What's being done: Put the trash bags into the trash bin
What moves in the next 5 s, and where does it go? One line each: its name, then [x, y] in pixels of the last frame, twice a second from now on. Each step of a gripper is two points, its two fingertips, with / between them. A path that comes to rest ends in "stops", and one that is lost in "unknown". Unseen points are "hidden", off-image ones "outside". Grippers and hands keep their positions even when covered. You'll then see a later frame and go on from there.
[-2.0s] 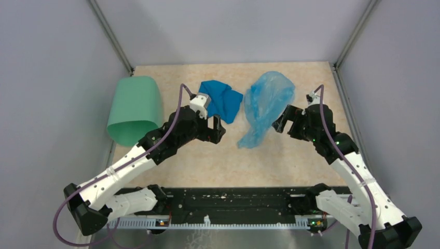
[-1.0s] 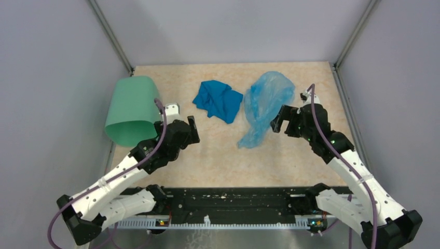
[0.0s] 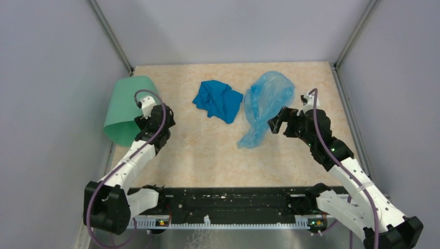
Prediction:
green trash bin: [132, 111] [136, 109] [143, 108] [154, 106] [158, 107] [159, 108] [160, 102] [160, 98] stops
robot's left gripper: [148, 127]/[164, 119] [156, 117]/[160, 116] [164, 106]/[164, 106] [172, 106]/[172, 106] [171, 99]/[171, 99] [172, 102]/[172, 102] [169, 94]/[177, 95] [163, 90]/[178, 91] [162, 78]/[183, 79] [198, 76]/[218, 82] [212, 110]/[228, 111]
robot's right gripper: [269, 121]/[287, 123] [269, 123]/[287, 124] [269, 123]/[288, 124] [268, 120]/[287, 121] [264, 119]/[283, 119] [262, 122]/[280, 122] [261, 123]/[279, 122] [262, 122]/[281, 123] [265, 122]/[284, 124] [252, 127]/[269, 128] [255, 122]/[269, 124]

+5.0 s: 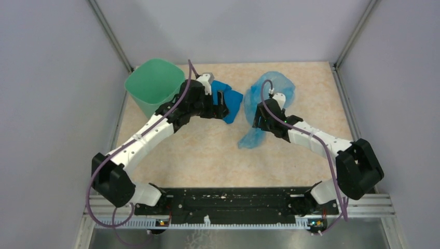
translucent light blue trash bag: [266, 107] [268, 111] [268, 117] [270, 122] [271, 122] [265, 114] [267, 120] [270, 124] [270, 123] [270, 123] [267, 125]
robot's left gripper: [213, 110]/[229, 112] [225, 123]/[239, 121] [232, 127]/[245, 124] [240, 135]/[249, 131] [252, 127]/[252, 127] [231, 103]/[231, 103] [236, 108]/[242, 107] [226, 100]/[237, 104] [236, 119]/[247, 128] [244, 125]/[247, 127] [255, 117]/[255, 117]
robot's right gripper: [256, 122]/[269, 124] [265, 130]/[265, 130] [265, 134]/[265, 134] [272, 142]/[272, 142] [276, 143]/[276, 143] [281, 142]/[281, 142] [285, 109]/[285, 109] [264, 103]/[264, 103] [260, 96]/[260, 96] [260, 96]/[260, 96] [251, 95]/[252, 95]

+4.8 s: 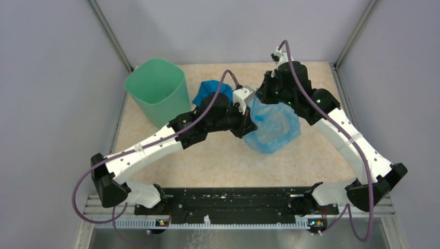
translucent light blue trash bag: [272, 125] [257, 125] [250, 125] [249, 125] [248, 125] [254, 95] [267, 67] [253, 94] [250, 99] stops
robot's left gripper: [256, 126]/[256, 126] [234, 112]/[234, 112] [230, 112]/[230, 112] [230, 112]/[230, 112] [229, 111]/[229, 111] [245, 57]/[245, 57] [237, 63]/[237, 63] [226, 99]/[226, 99] [225, 89]/[225, 89] [227, 86]/[227, 86] [227, 85]/[227, 85]
robot's right gripper: [256, 93]/[256, 93] [246, 96]/[263, 94] [271, 120]/[286, 118] [272, 132]/[281, 131] [273, 128]/[275, 128] [277, 60]/[277, 60] [274, 89]/[274, 89] [274, 109]/[274, 109] [269, 110]/[286, 110] [258, 118]/[279, 112] [273, 108]/[273, 108]

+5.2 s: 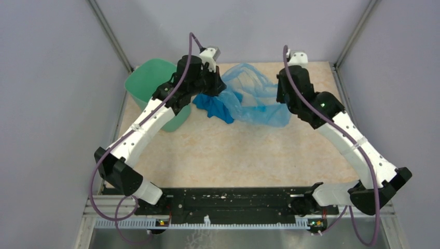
green trash bin: [159, 96] [159, 96] [159, 96] [159, 96] [159, 96] [162, 101] [185, 114] [213, 126] [228, 126] [235, 120] [234, 119]
translucent light blue trash bag: [254, 98] [260, 99] [265, 105] [268, 110] [271, 112] [275, 110] [280, 99] [294, 80] [310, 72] [319, 76] [321, 79]
robot's left gripper: [225, 86]/[225, 86] [213, 84]/[226, 88] [186, 80]/[207, 83] [170, 88]/[188, 89] [173, 90]/[183, 91] [182, 91]/[182, 91] [199, 99]/[199, 99] [230, 119]/[230, 119] [254, 123]/[254, 123] [261, 114]/[264, 116] [248, 105]/[255, 108]
robot's right gripper: [282, 89]/[283, 89] [288, 78]/[289, 78] [287, 74]/[287, 74] [287, 74]/[287, 74] [287, 74]/[287, 74] [289, 64]/[289, 64] [300, 51]/[300, 51] [325, 30]/[326, 30] [367, 19]/[367, 19] [362, 18]/[362, 18] [359, 14]/[359, 14]

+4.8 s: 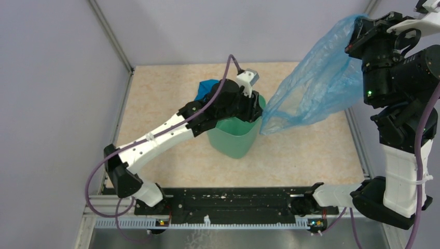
translucent light blue trash bag: [322, 80] [320, 78] [304, 66] [287, 58] [257, 64] [242, 82] [242, 96] [243, 96] [243, 96] [246, 96] [249, 98]
robot's left gripper: [256, 108]/[263, 112] [228, 108]/[239, 115] [239, 111]/[251, 121] [243, 100]/[243, 100] [222, 82]/[222, 82] [217, 79]/[217, 79] [232, 80]/[232, 80] [228, 70]/[228, 70] [237, 76]/[237, 76] [251, 74]/[251, 74] [249, 77]/[249, 77]
robot's right gripper: [360, 16]/[360, 16] [347, 7]/[348, 7] outside outside [292, 9]/[292, 9] [260, 42]/[261, 42] [286, 54]/[286, 54] [291, 56]/[291, 56] [281, 60]/[297, 61] [277, 72]/[293, 65] [220, 109]/[230, 100]

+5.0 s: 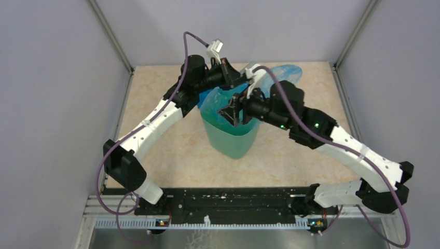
translucent light blue trash bag: [249, 98] [251, 98] [249, 98] [248, 99] [246, 99] [245, 99] [236, 103] [233, 112] stops
robot's left gripper: [248, 77]/[248, 77] [236, 73]/[236, 73] [221, 82]/[221, 82] [215, 90]/[215, 90] [208, 89]/[208, 89] [204, 88]/[204, 88] [198, 95]/[198, 95] [193, 111]/[193, 111] [194, 116]/[194, 116] [196, 113]/[196, 113] [196, 112]/[196, 112]
robot's right gripper: [218, 110]/[228, 101] [221, 119]/[232, 112] [210, 122]/[225, 109] [223, 105]/[241, 91] [236, 102]/[253, 88] [239, 98]/[239, 97] [233, 132]/[233, 132] [232, 145]/[232, 145] [240, 145]/[241, 145] [240, 122]/[256, 110] [251, 103]/[269, 97]

